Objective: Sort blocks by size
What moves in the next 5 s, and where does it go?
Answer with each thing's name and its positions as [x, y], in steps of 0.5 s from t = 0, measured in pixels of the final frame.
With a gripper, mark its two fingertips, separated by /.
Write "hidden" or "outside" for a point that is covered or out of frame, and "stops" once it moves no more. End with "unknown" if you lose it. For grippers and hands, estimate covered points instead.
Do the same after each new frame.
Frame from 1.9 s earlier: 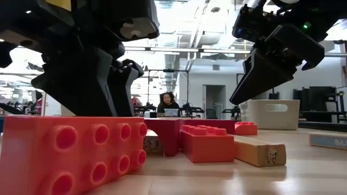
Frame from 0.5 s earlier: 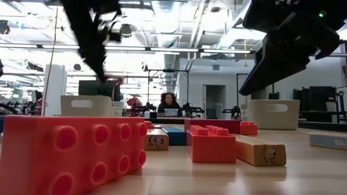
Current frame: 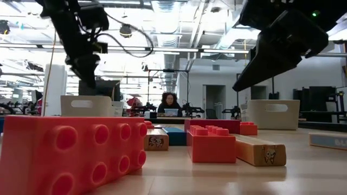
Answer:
red studded brick: [139, 128] [139, 128] [139, 128] [139, 128] hidden hidden hidden hidden hidden [111, 86] [88, 100]
robot's left gripper: [90, 87]/[94, 89] [125, 76]/[123, 73] [147, 105]/[136, 106] [156, 117]/[140, 117] [130, 124]/[114, 122] [120, 118]/[103, 117] [117, 125]/[99, 127] [113, 133]/[100, 136] [118, 116]/[109, 119] [112, 82]/[111, 84] [89, 97]/[92, 101]

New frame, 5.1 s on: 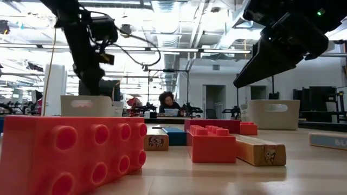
dark blue block: [2, 125] [2, 125] [2, 125] [2, 125] hidden hidden hidden hidden hidden [90, 90] [90, 97]
robot's left gripper: [93, 94]/[96, 98] [79, 85]/[74, 81] [0, 108]/outside [8, 119]/outside [69, 106]/[65, 113] [84, 88]/[82, 92] [60, 114]/[56, 119] [49, 130]/[45, 136] [64, 116]/[61, 117] [96, 91]/[99, 91] [91, 94]/[97, 95]
robot's right gripper: [236, 85]/[235, 83] [239, 85]/[237, 84] [236, 82]/[235, 82] [237, 83]/[235, 82] [236, 82]/[235, 82] [237, 83]/[236, 82] [237, 82]/[235, 82] [238, 82]/[237, 81] [238, 81]/[236, 81] [229, 76]/[229, 77] [231, 78]/[231, 78]

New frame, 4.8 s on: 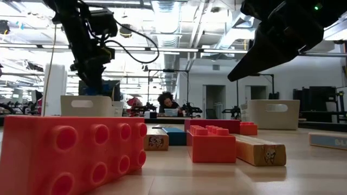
dark blue block: [95, 88] [85, 107] stops
yellow block: hidden hidden hidden hidden hidden hidden [47, 71] [74, 77] [86, 94] [79, 107] [79, 107]
robot's left gripper: [96, 93]/[99, 94] [98, 88]/[103, 87] [67, 70]/[58, 54] outside outside outside [4, 98]/outside [80, 72]/[83, 74] [84, 97]/[87, 100] [103, 80]/[107, 82] [127, 66]/[128, 63]
robot's right gripper: [229, 78]/[229, 78] [232, 79]/[231, 79] [238, 86]/[237, 85] [236, 87]/[235, 85] [220, 85]/[220, 82] [219, 83]/[218, 81] [221, 81]/[221, 80] [221, 77]/[221, 77] [236, 94]/[235, 93] [241, 87]/[239, 89] [238, 69]/[234, 75]

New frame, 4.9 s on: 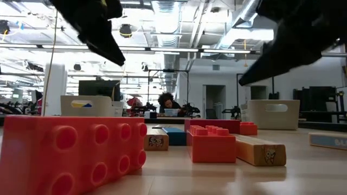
dark blue block: [87, 107] [87, 107] [87, 107] [87, 107] [87, 107] [87, 107] [87, 107] [87, 107] [87, 107] [90, 107] [94, 107]
dark red rectangular block: [213, 131] [213, 131] [212, 131] [207, 111] [199, 75] [192, 62] [183, 60] [144, 69] [93, 78] [87, 98] [88, 104]
red studded brick: [211, 145] [211, 145] [210, 145] [204, 144] [200, 144] stops
wooden block with cartoon dog: [256, 150] [256, 150] [251, 150] [245, 148] [248, 146] stops
robot's left gripper: [124, 64]/[125, 61] [137, 73]/[139, 71] [142, 74]/[144, 72] [141, 72]/[141, 71] [157, 58]/[153, 53] [185, 65]/[186, 60] [191, 65]/[193, 62] [146, 71]/[149, 73] [83, 74]/[88, 78] [79, 90]/[85, 96] [90, 80]/[98, 87]
robot's right gripper: [242, 79]/[239, 82] [216, 95]/[212, 100] [219, 132]/[212, 131] [220, 126]/[215, 125] [195, 70]/[196, 74] [190, 53]/[191, 58] [190, 50]/[191, 56] [228, 58]/[227, 62] [216, 72]/[216, 75] stops

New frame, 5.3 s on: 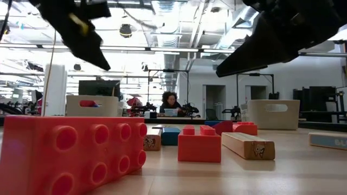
robot's left gripper: [105, 63]/[109, 69] outside outside outside [5, 91]/outside [91, 74]/[93, 76] [86, 92]/[90, 94] [86, 96]/[89, 98] [117, 80]/[116, 78] [100, 68]/[95, 63] [81, 77]/[79, 74]
robot's right gripper: [219, 70]/[218, 73] [218, 77]/[215, 77] [205, 78]/[203, 79] [206, 77]/[204, 78] [208, 76]/[206, 79] [204, 70]/[203, 74] [210, 72]/[207, 76] [214, 72]/[211, 77] [216, 75]/[212, 80] [238, 15]/[200, 40] outside/[112, 20]

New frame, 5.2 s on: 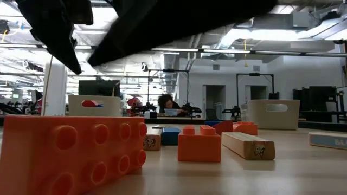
red eight-stud brick: [75, 155] [78, 157] [106, 134] [134, 111] [157, 82] [171, 44] [174, 38] [174, 40] [149, 56] [104, 87] [94, 103]
robot's left gripper: [81, 73]/[79, 69] [79, 63]/[78, 58] [79, 62]/[77, 57] [101, 62]/[99, 58] [106, 65]/[103, 63] [145, 41]/[145, 36] [163, 49]/[163, 40] [170, 36]/[169, 28] [153, 53]/[154, 51] [96, 84]/[100, 86] [75, 95]/[81, 99]
robot's right gripper: [135, 31]/[96, 53] [121, 112]/[87, 107] [128, 144]/[111, 136] [143, 83]/[141, 80] [183, 98]/[181, 95] [176, 42]/[177, 46] [175, 35]/[176, 40] [175, 35]/[176, 39] [206, 62]/[206, 66] [206, 61]/[208, 64] [206, 59]/[208, 63]

